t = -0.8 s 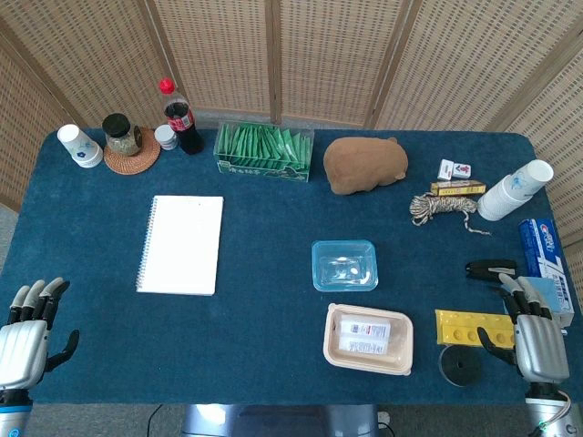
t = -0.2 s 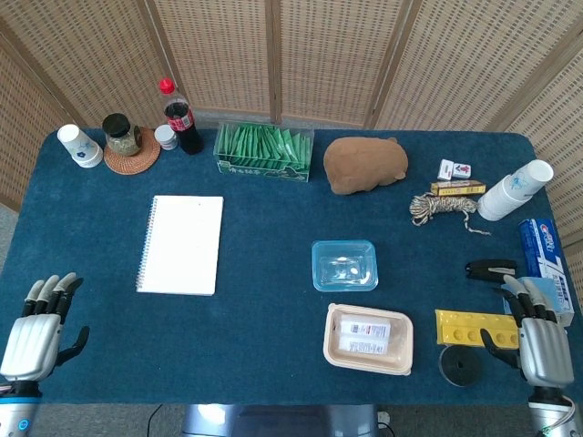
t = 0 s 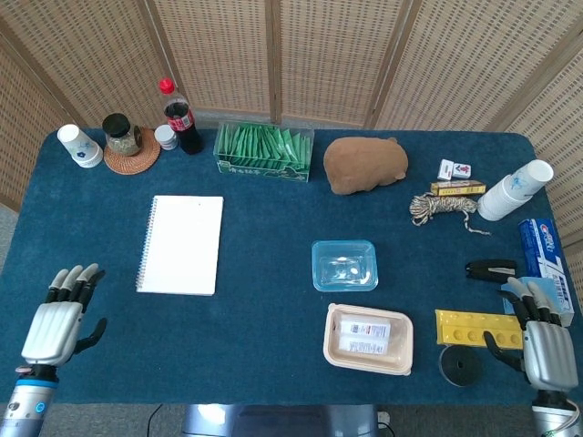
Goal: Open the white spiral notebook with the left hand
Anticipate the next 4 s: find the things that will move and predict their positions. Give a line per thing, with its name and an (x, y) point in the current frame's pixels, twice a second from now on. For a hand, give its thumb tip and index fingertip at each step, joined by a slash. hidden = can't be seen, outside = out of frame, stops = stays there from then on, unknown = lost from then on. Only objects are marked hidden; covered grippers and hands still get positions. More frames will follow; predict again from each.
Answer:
white spiral notebook: (180, 245) (180, 245) (180, 245) (181, 243) (181, 241) (177, 234) (162, 234) (142, 237) (142, 237)
left robot hand: (105, 320)/(104, 271) (162, 310)/(171, 263) (187, 303)/(197, 257) (194, 297)/(204, 252) (197, 289)/(204, 246) (180, 276)/(181, 236) (120, 278)/(105, 239) (53, 297)/(28, 259) (40, 311)/(19, 269)
right robot hand: (486, 332)/(501, 292) (498, 337)/(510, 296) (507, 338)/(520, 298) (512, 340)/(526, 299) (516, 341)/(530, 299) (516, 339)/(530, 298) (514, 338)/(528, 295) (506, 335)/(518, 292) (497, 333)/(507, 291)

